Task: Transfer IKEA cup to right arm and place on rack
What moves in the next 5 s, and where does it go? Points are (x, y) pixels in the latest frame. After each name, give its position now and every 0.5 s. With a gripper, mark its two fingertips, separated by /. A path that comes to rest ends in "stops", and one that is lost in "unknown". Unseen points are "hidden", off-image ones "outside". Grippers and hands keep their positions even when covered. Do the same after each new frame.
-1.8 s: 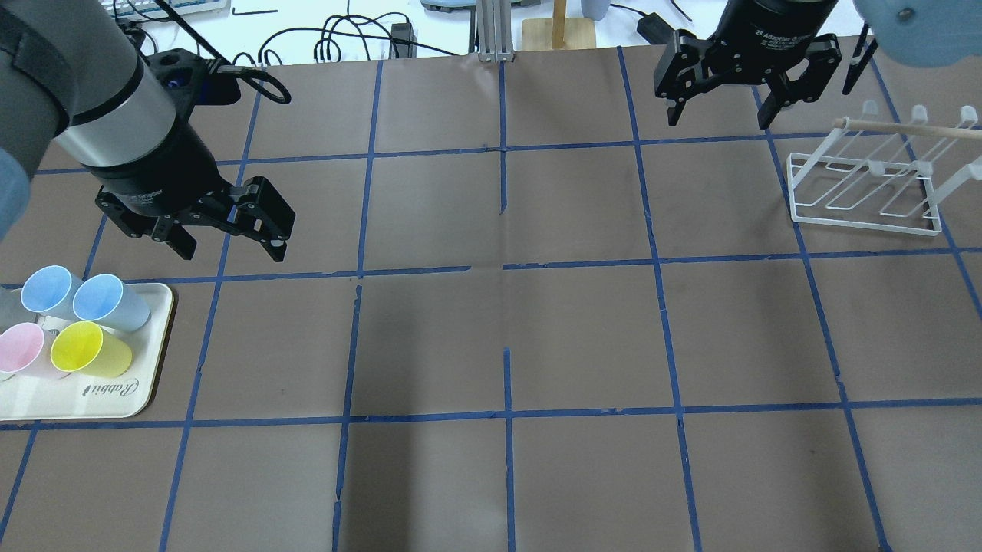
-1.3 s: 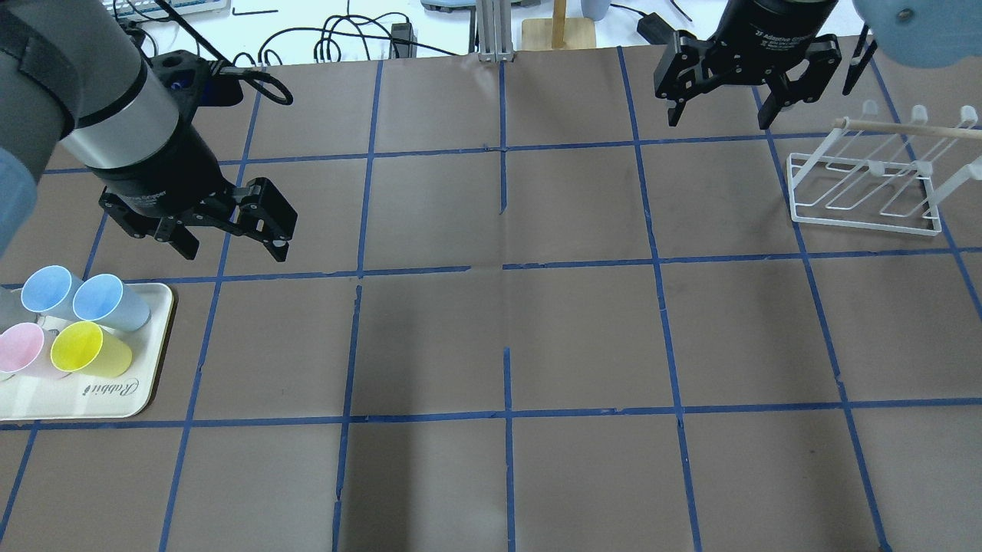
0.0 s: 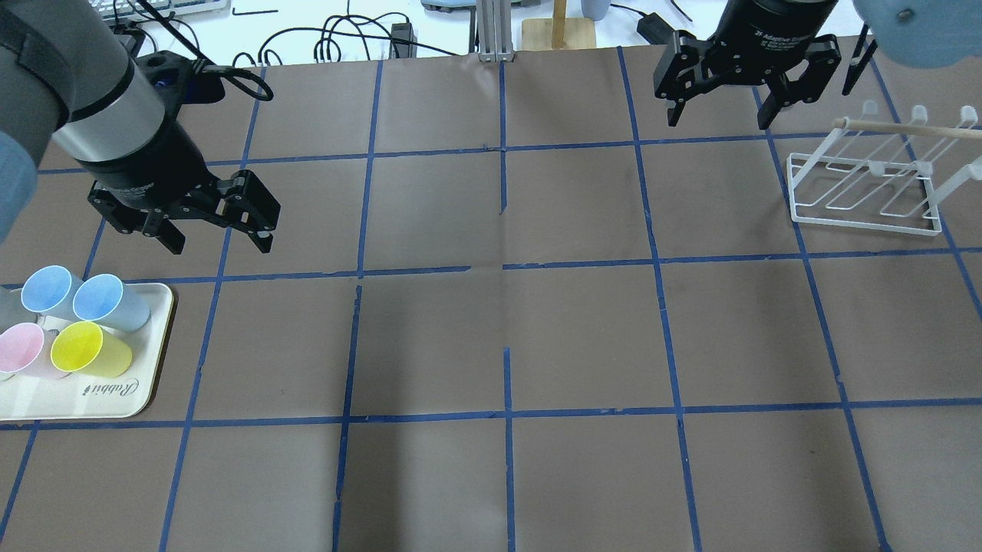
robot's left gripper: (184, 247)/(265, 246) (108, 230)/(181, 233) (46, 224)/(109, 237) (30, 220)/(82, 243) (38, 236)/(86, 264) (37, 240)/(83, 269) (35, 244)/(77, 274) (50, 257)/(88, 286) (67, 267)/(98, 296) (79, 276)/(102, 302) (79, 274)/(100, 299)

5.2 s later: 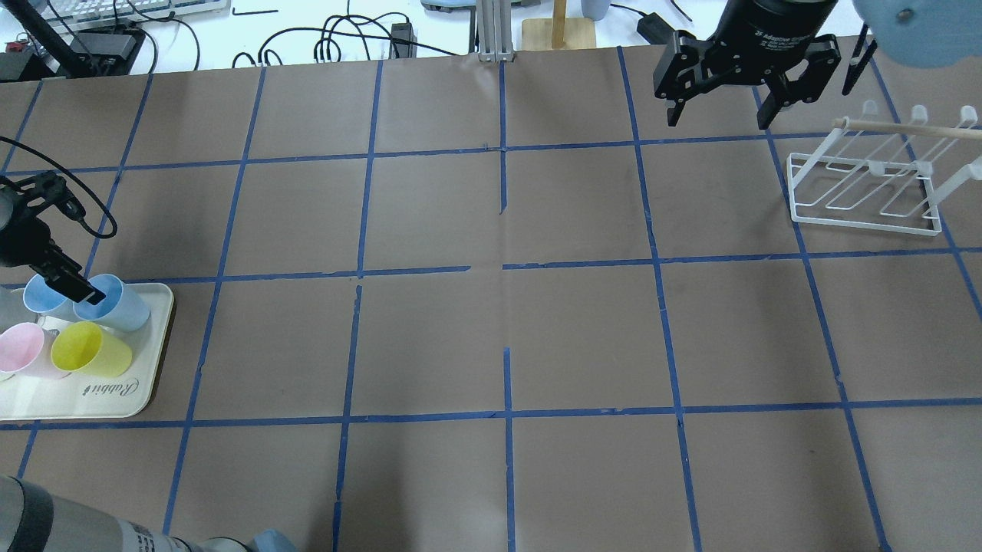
light blue plastic cup: (112, 302) (112, 302) (112, 302) (112, 302) (112, 302) (112, 296) (139, 257) (233, 203) (352, 149) (459, 119) (534, 99)
robot's left gripper: (78, 273)/(99, 299) (81, 270)/(98, 299) (80, 263)/(94, 294) (88, 269)/(99, 299) (93, 280)/(101, 301) (101, 284)/(101, 285) (120, 244)/(121, 245) (219, 197)/(220, 197) (334, 157)/(335, 157) (438, 138)/(439, 136) (512, 130)/(512, 129)
robot's right gripper: (676, 120)/(758, 123) (676, 120)/(758, 123) (676, 120)/(758, 123) (676, 119)/(758, 123) (676, 119)/(758, 123) (676, 119)/(758, 123) (676, 119)/(758, 123) (697, 114)/(779, 120) (755, 114)/(830, 135) (777, 75)/(824, 128) (759, 36)/(777, 114)

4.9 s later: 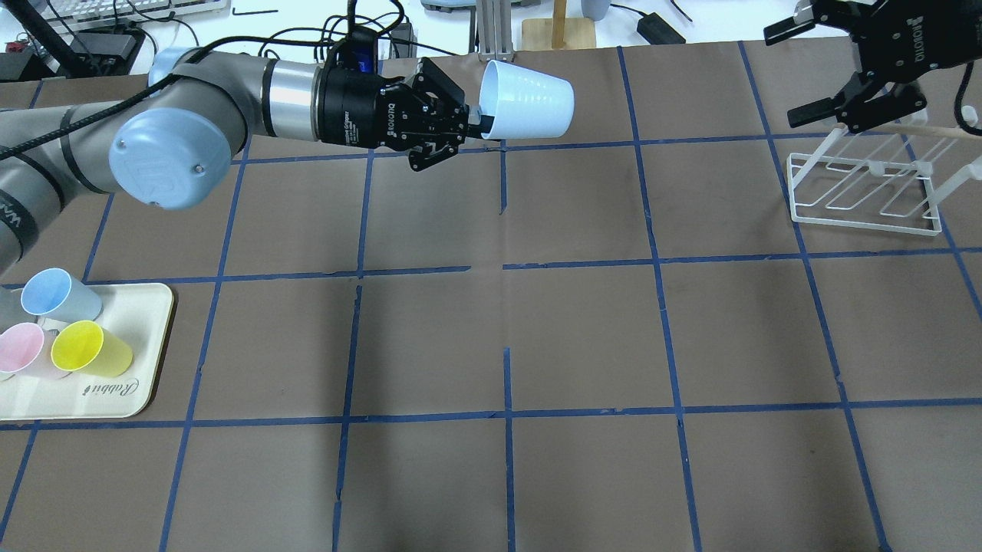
light blue plastic cup: (525, 101) (571, 94) (606, 104) (613, 110) (614, 110) (614, 110) (614, 101) (614, 100) (616, 102) (628, 98) (641, 94)
robot's left gripper: (504, 131)/(504, 130) (553, 125)/(553, 123) (585, 139)/(585, 137) (592, 145)/(592, 143) (593, 145)/(593, 143) (593, 144)/(593, 142) (594, 135)/(594, 132) (594, 134)/(594, 132) (594, 133)/(594, 131) (589, 155)/(589, 108) (570, 166)/(570, 89)
robot's right gripper: (765, 42)/(788, 116) (733, 48)/(739, 132) (704, 63)/(706, 149) (681, 56)/(682, 143) (662, 58)/(664, 145) (658, 61)/(661, 147) (639, 68)/(644, 153) (632, 62)/(636, 143) (627, 68)/(630, 131) (632, 63)/(635, 125) (644, 42)/(648, 104)

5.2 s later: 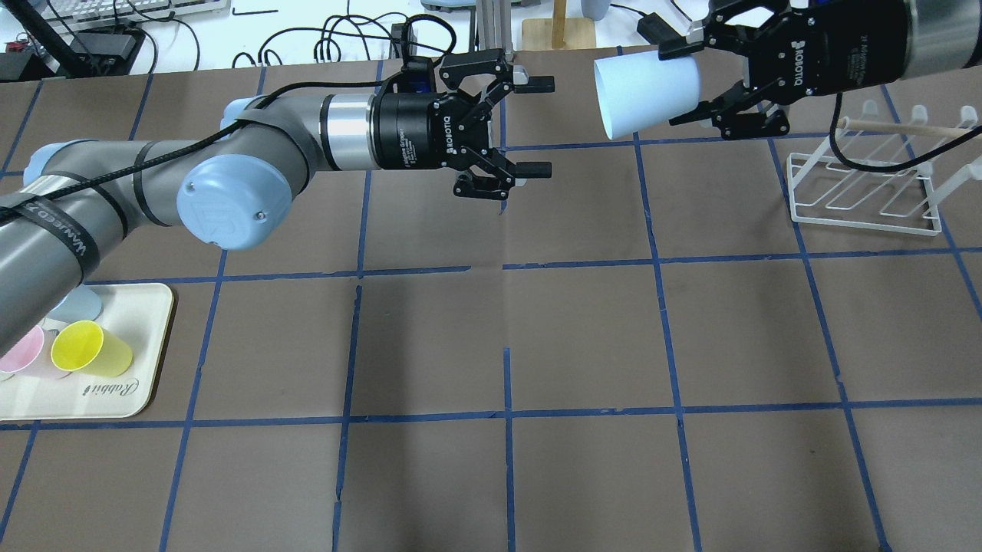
light blue plastic cup: (646, 92) (734, 148) (842, 157) (889, 147) (887, 150) (874, 156) (865, 172) (861, 182) stops
robot's left gripper: (553, 167)/(556, 89) (464, 181)/(491, 119) (370, 167)/(418, 126) (248, 175)/(318, 164) (211, 215)/(289, 212) (214, 222)/(290, 226) (217, 224)/(293, 228) stops
robot's right gripper: (658, 56)/(667, 113) (730, 117)/(758, 150) (840, 138)/(889, 144) (889, 127)/(944, 124) (876, 135)/(927, 132) (865, 142)/(914, 139) (858, 137)/(918, 131) (874, 124)/(950, 117) (883, 128)/(970, 124) (769, 144)/(857, 141) (683, 147)/(768, 146)

